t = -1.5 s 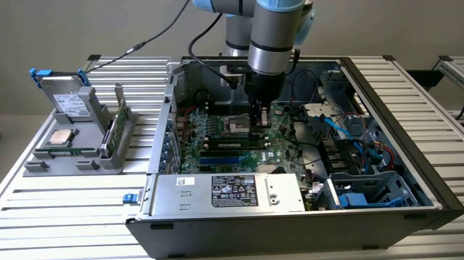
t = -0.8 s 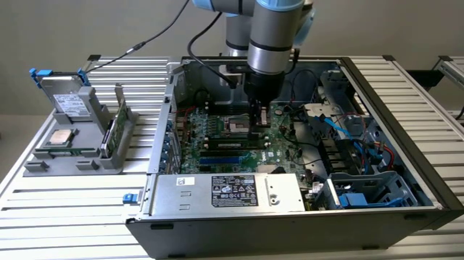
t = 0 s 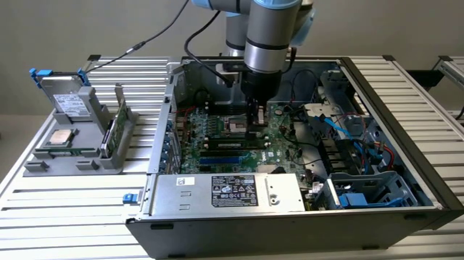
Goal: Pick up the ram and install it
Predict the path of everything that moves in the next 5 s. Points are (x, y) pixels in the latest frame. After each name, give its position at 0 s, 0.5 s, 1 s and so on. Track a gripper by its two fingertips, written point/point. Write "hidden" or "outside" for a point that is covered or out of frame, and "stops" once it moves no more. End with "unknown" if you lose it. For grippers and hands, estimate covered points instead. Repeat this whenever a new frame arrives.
gripper: (250, 138)/(250, 138) (246, 138)/(246, 138) (240, 138)/(240, 138) (235, 138)/(235, 138) (230, 138)/(230, 138) (229, 139)/(229, 139) (229, 139)/(229, 139) (230, 140)/(230, 140) (230, 136)/(230, 137) (231, 135)/(231, 135) (235, 136)/(235, 136)

